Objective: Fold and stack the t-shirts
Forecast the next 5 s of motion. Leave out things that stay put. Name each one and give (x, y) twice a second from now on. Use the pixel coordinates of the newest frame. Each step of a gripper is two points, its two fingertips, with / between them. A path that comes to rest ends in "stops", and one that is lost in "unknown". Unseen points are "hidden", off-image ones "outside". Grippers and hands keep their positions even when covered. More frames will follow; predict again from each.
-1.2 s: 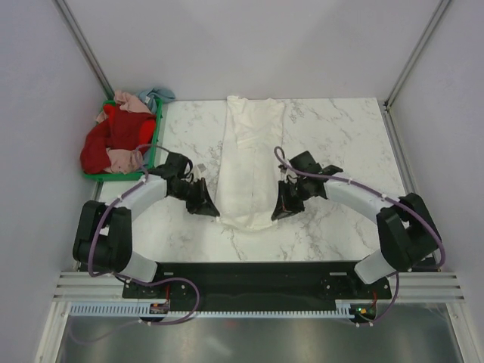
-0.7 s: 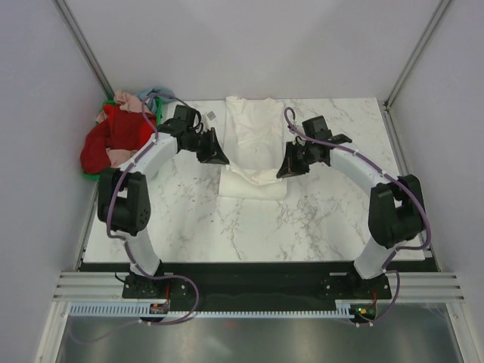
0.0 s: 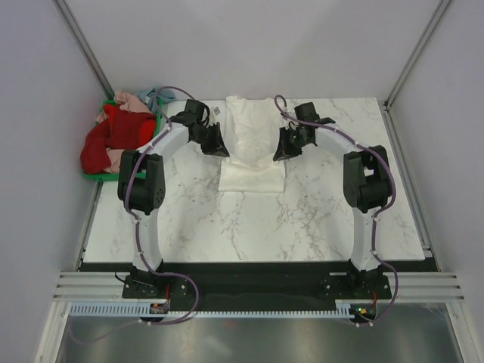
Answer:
robot's left gripper: (228, 155)/(228, 155) (212, 156)/(226, 153) (211, 187)/(223, 181) (216, 194)/(225, 187) (223, 192)/(223, 192) (222, 184)/(222, 184) (223, 186)/(223, 186) (226, 136)/(226, 136) (220, 119)/(228, 118) (230, 110)/(239, 112) (234, 147)/(242, 148)
robot's right gripper: (275, 159)/(275, 159) (279, 149)/(291, 149) (282, 193)/(292, 198) (277, 189)/(285, 195) (279, 191)/(279, 191) (283, 179)/(283, 179) (290, 185)/(290, 185) (285, 133)/(285, 133) (276, 115)/(282, 117) (288, 111)/(297, 114) (281, 131)/(290, 135)

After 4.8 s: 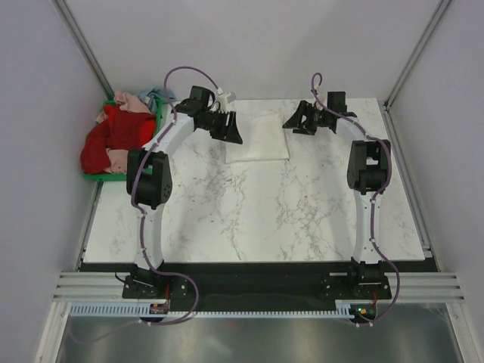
white t-shirt: (256, 138) (256, 138) (256, 138) (278, 141) (319, 163) (353, 198) (382, 224) (390, 230) stops
robot's left gripper: (234, 141)/(242, 142) (235, 149)/(242, 150) (234, 147)/(242, 148) (229, 141)/(237, 143) (225, 138)/(233, 140) (226, 136)/(233, 138) (226, 137)/(233, 139) (226, 137)/(233, 139) (226, 137)/(233, 139) (223, 130)/(234, 133) (217, 116)/(234, 122)
robot's right gripper: (284, 127)/(293, 131) (277, 134)/(286, 138) (279, 140)/(279, 140) (306, 139)/(306, 139) (340, 173)/(340, 173) (380, 202)/(380, 202) (415, 224)/(415, 224) (418, 221)/(418, 221) (413, 228)/(419, 225) (387, 166)/(405, 152) (306, 138)/(322, 125)

